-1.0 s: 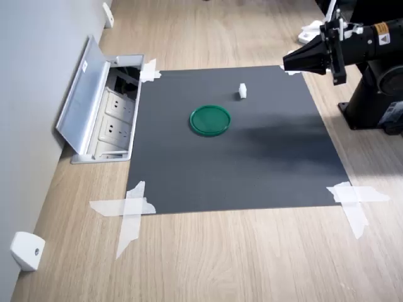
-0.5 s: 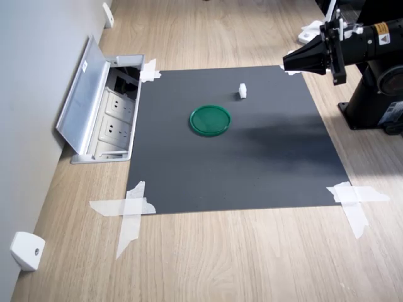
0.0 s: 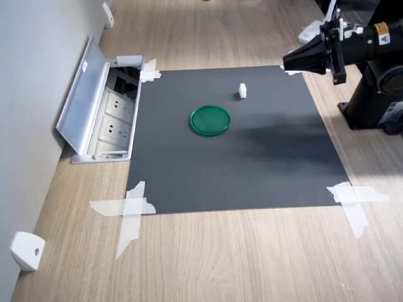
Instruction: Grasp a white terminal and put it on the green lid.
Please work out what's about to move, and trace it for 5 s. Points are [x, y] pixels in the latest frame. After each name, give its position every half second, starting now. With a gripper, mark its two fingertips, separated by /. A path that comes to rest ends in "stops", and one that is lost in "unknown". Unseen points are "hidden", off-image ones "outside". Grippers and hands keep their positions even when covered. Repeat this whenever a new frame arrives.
gripper: [286, 66]/[286, 66] [286, 57]/[286, 57] [286, 56]/[286, 56] [286, 48]/[286, 48] [289, 73]/[279, 59] [267, 69]/[259, 48] [258, 81]/[247, 65] [253, 94]/[242, 80] [252, 95]/[242, 81] [251, 94]/[241, 79] [247, 90]/[238, 75]

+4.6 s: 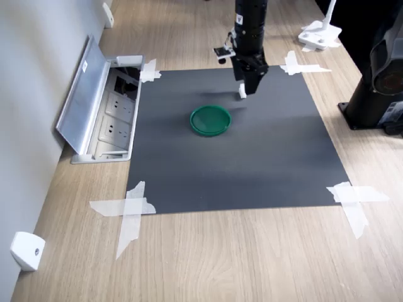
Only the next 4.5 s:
white terminal block: [242, 91] [242, 91] [242, 91] [242, 90] [234, 90] [214, 108] [211, 114] stops
gripper: [250, 93]/[240, 77] [248, 91]/[239, 76] [247, 96]/[238, 82] [245, 93]/[240, 85] [239, 92]/[233, 84] [220, 117]/[212, 109] [216, 117]/[208, 109] [214, 114]/[201, 98] [193, 28]/[193, 26] [268, 12]/[268, 12]

